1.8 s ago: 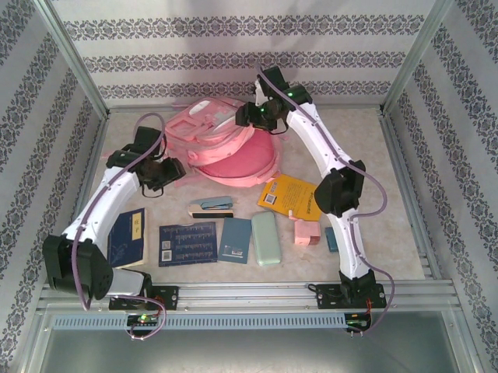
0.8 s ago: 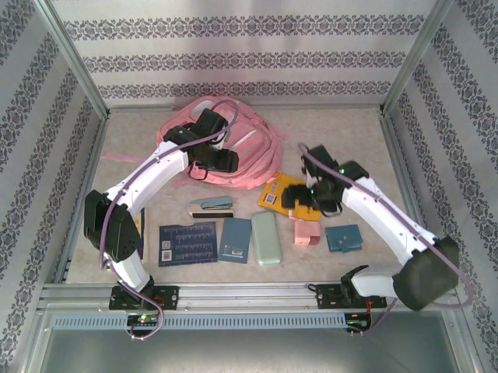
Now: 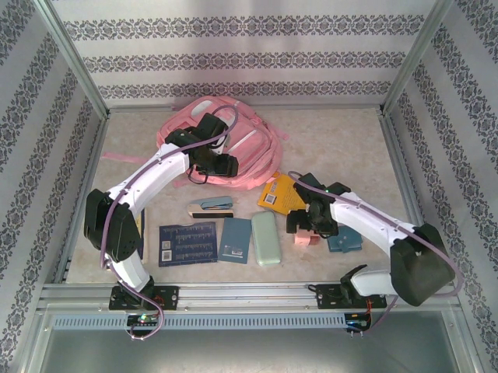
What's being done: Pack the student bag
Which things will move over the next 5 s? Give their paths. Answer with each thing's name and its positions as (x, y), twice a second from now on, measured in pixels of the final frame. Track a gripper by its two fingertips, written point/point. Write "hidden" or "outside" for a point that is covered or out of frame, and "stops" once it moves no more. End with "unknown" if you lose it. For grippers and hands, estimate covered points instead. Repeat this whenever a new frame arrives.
pink backpack: (221, 143) (221, 143) (221, 144) (221, 144) (223, 144) (224, 147) (225, 151) (228, 154) (228, 154) (230, 158) (230, 160)
pink pencil sharpener: (307, 232) (307, 232) (308, 229) (310, 230) (309, 224) (296, 188) (285, 162) (278, 152) hidden hidden hidden
robot's left gripper: (217, 171)/(233, 172) (219, 165)/(235, 167) (226, 135)/(245, 138) (227, 143)/(243, 144) (242, 145)/(242, 145) (239, 131)/(239, 130) (238, 121)/(238, 121) (231, 117)/(231, 117) (227, 120)/(234, 116) (242, 135)/(265, 138) (233, 131)/(256, 138)
robot's right gripper: (294, 230)/(322, 232) (297, 232)/(318, 233) (299, 227)/(321, 229) (301, 229)/(323, 232) (301, 230)/(323, 234) (293, 192)/(312, 201) (277, 153)/(293, 164) (273, 147)/(287, 159) (251, 140)/(263, 153) (240, 135)/(251, 149) (235, 133)/(245, 148)

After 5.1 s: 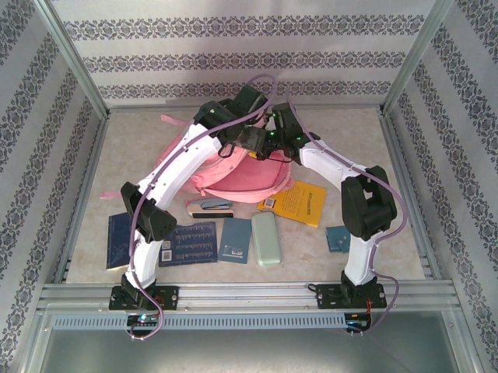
pink backpack: (229, 161) (229, 161) (231, 162) (231, 159) (231, 155) (227, 151) (220, 153) (219, 158) stops
robot's left gripper: (232, 133)/(255, 140) (238, 136)/(244, 138) (240, 135)/(240, 135) (237, 132)/(237, 132) (236, 126)/(236, 126) (227, 118)/(228, 118) (227, 129)/(227, 129) (224, 136)/(224, 136) stops
robot's right gripper: (235, 133)/(244, 148) (236, 133)/(246, 149) (241, 135)/(251, 149) (252, 150)/(266, 161) (230, 141)/(247, 153) (232, 141)/(253, 150) (268, 160)/(299, 155) (293, 212)/(321, 208) (269, 243)/(296, 234) (253, 241)/(280, 233) (255, 245)/(280, 238)

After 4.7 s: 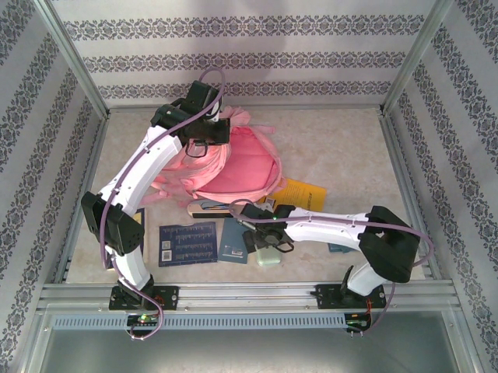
pink backpack: (218, 160) (218, 161) (220, 161) (226, 167) (233, 173) (236, 174) (237, 169) (237, 164) (232, 151) (212, 144) (212, 145)
mint green case: (266, 238) (270, 236) (281, 227) (295, 204) (283, 182) (251, 169) (234, 169) (233, 166) (228, 159) hidden hidden
blue and cream stapler: (211, 207) (211, 207) (211, 207) (211, 207) (210, 210) (209, 211) (209, 211) (209, 211) (219, 217) stops
robot's left gripper: (225, 137)/(225, 137) (225, 138)/(226, 138) (225, 137)/(225, 137) (232, 138)/(232, 138) (238, 144)/(238, 144) (240, 143)/(240, 143) (241, 137)/(241, 137) (238, 130)/(238, 130) (221, 109)/(221, 109) stops
robot's right gripper: (254, 243)/(280, 235) (257, 246)/(279, 240) (270, 234)/(288, 231) (288, 204)/(305, 206) (275, 180)/(289, 186) (238, 167)/(253, 177) (223, 161)/(243, 174) (229, 156)/(251, 165) (238, 180)/(265, 175) (229, 231)/(254, 215) (220, 245)/(242, 227)

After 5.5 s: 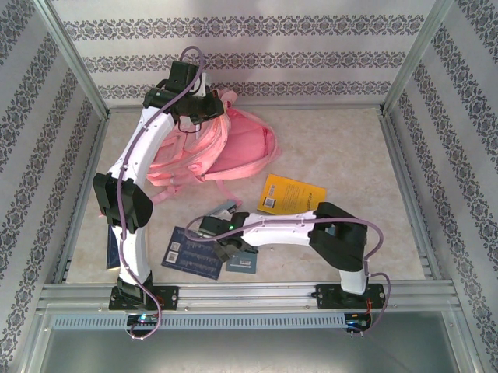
pink backpack: (212, 145) (212, 145) (212, 145) (212, 145) (212, 145) (212, 143) (212, 143) (216, 144) (221, 146) stops
blue and cream stapler: (219, 217) (219, 217) (219, 217) (219, 217) (219, 217) (219, 214) (240, 200) (246, 180) (247, 159) (248, 138) hidden
navy book with white text: (195, 253) (210, 256) (224, 251) (224, 251) (224, 251) (223, 255) stops
small blue-grey notebook: (243, 250) (258, 255) (268, 249) stops
robot's right gripper: (227, 249)/(249, 232) (242, 248)/(266, 233) (245, 225)/(268, 216) (235, 204)/(246, 210) (227, 214)/(236, 224) (229, 212)/(231, 214) (251, 201)/(253, 203) (277, 168)/(279, 170) (269, 137)/(271, 138) (258, 135)/(260, 137) (217, 136)/(230, 150)

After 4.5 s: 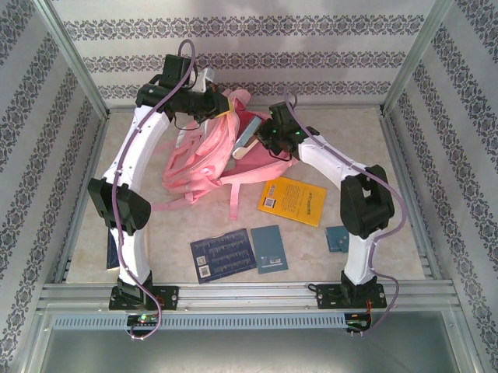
teal wallet: (344, 239) (344, 239) (344, 239) (344, 239) (344, 239) (344, 239) (345, 235) (337, 227) (313, 213) (309, 209) (309, 206)
robot's left gripper: (230, 109)/(230, 109) (227, 105)/(227, 105) (222, 102)/(222, 102) (224, 107)/(224, 107) (226, 108)/(226, 108) stops
robot's right gripper: (258, 136)/(259, 137) (217, 136)/(230, 150) (233, 122)/(251, 134) (319, 169)/(340, 186) (343, 224)/(360, 245) (339, 224)/(352, 247) (341, 226)/(348, 240) (332, 199)/(344, 211) (300, 199)/(317, 205) (298, 197)/(320, 199) (294, 200)/(313, 203)

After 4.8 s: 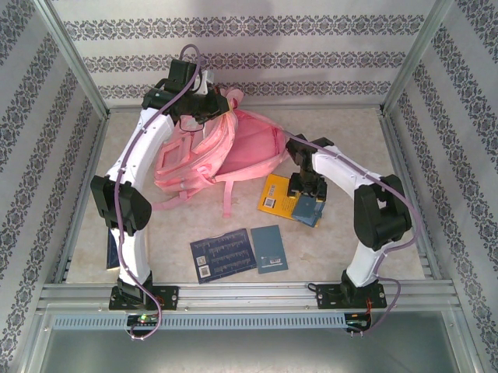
pink backpack: (221, 146) (223, 147) (225, 147) (227, 148) (233, 150) (239, 152) (244, 154) (241, 151) (239, 148) stops
mint green case: hidden hidden hidden (223, 153) (229, 156) (235, 158) (240, 160) (238, 156) (236, 153) (234, 152) (233, 151)
teal wallet: (309, 209) (309, 202) (310, 196) (310, 189) hidden hidden hidden hidden hidden hidden hidden
robot's right gripper: (297, 197)/(316, 200) (298, 203)/(313, 205) (306, 198)/(308, 199) (311, 177)/(313, 177) (289, 133)/(290, 133) (249, 138)/(250, 139) (220, 144)/(226, 151) (230, 129)/(246, 141) (250, 163)/(269, 163) (245, 235)/(256, 227) (220, 248)/(225, 244)

